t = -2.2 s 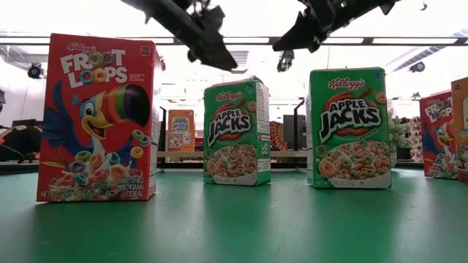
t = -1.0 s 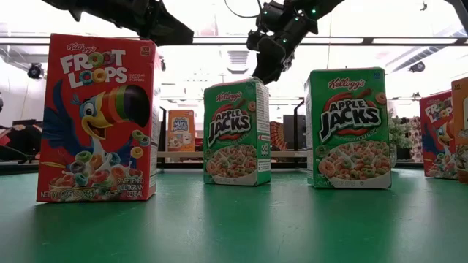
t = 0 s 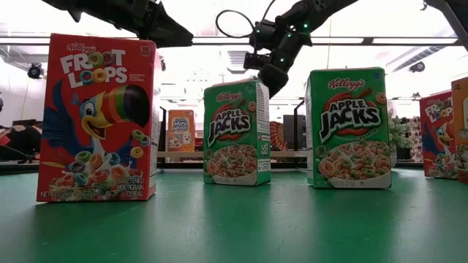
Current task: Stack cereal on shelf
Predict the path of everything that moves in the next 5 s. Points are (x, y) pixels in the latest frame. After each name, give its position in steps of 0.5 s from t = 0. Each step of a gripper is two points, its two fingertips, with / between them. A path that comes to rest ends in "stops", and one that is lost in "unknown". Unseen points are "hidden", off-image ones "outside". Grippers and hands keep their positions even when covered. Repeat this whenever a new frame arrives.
robot's right gripper: (254, 112)/(253, 112) (263, 109)/(263, 110) (270, 111)/(270, 112) (270, 115)/(271, 116) (268, 119)/(269, 120) (269, 120)/(271, 121) (269, 118)/(271, 119) (270, 113)/(272, 115) (254, 93)/(256, 94) (253, 96)/(253, 96) (257, 106)/(257, 106)

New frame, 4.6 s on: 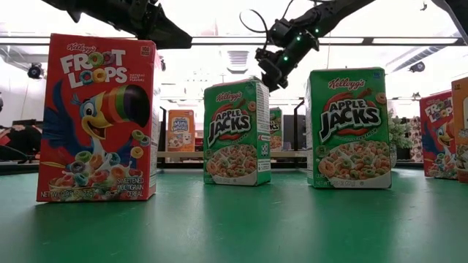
robot's right gripper: (254, 99)/(254, 99) (257, 106)/(257, 106) (260, 110)/(260, 110) (262, 109)/(262, 109) (263, 100)/(263, 100) (278, 107)/(278, 107) (282, 115)/(282, 115) (281, 114)/(281, 114) (281, 114)/(281, 114) (273, 100)/(273, 100) (267, 85)/(267, 85)

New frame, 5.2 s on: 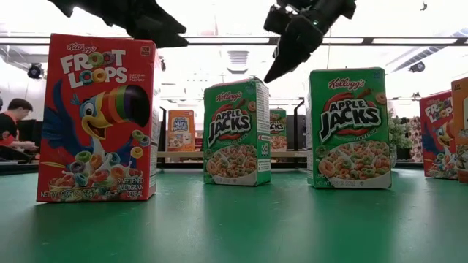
red Froot Loops cereal box: (99, 118) (99, 118) (99, 118) (99, 118) (99, 118) (99, 118) (99, 118) (94, 112) (86, 103) (140, 39) (191, 34)
robot's left gripper: (187, 42)/(184, 30) (197, 14)/outside (191, 8)/outside (138, 3)/outside (138, 22)/outside (105, 63)/(76, 3) (118, 81)/(93, 41) (115, 75)/(99, 47) (106, 58)/(92, 36) outside outside
robot's right gripper: (266, 82)/(266, 82) (265, 53)/(265, 53) (269, 43)/(269, 43) (269, 42)/(269, 42) (268, 39)/(268, 39) (269, 43)/(269, 43) (271, 48)/(271, 48) stops

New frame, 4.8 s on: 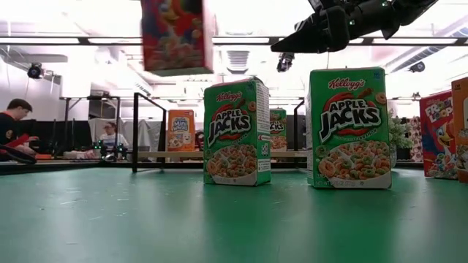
red Froot Loops cereal box: (178, 25) (211, 47) (230, 72) hidden hidden hidden hidden hidden hidden hidden hidden
robot's left gripper: outside (211, 26)/(205, 21) (225, 54)/(224, 51) (230, 95)/(229, 93) (230, 107)/(229, 105) (231, 107)/(231, 105) (230, 109)/(230, 107) (230, 108)/(231, 107) (231, 108)/(232, 106) (229, 109)/(230, 107) (231, 103)/(232, 101)

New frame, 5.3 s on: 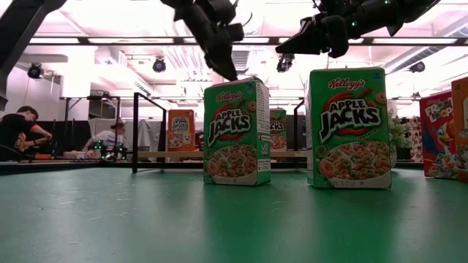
robot's left gripper: (236, 83)/(237, 80) (218, 86)/(218, 85) (204, 104)/(205, 104) (215, 119)/(215, 119) (212, 117)/(212, 117) (225, 102)/(225, 102) (254, 99)/(254, 99) (252, 110)/(252, 110) (253, 109)/(253, 109) (253, 96)/(253, 96) (242, 103)/(242, 103)

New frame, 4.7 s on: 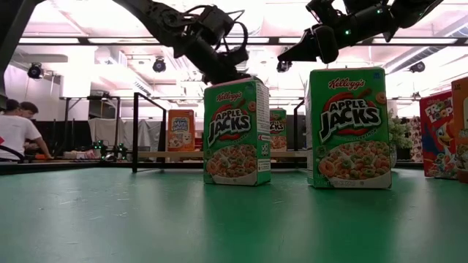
robot's left gripper: (247, 100)/(247, 100) (243, 99)/(243, 99) (204, 95)/(204, 95) (213, 114)/(213, 114) (216, 111)/(216, 111) (215, 111)/(215, 111) (218, 111)/(218, 111) (224, 115)/(224, 115) (225, 113)/(225, 113) (217, 119)/(217, 119) (216, 118)/(216, 118)

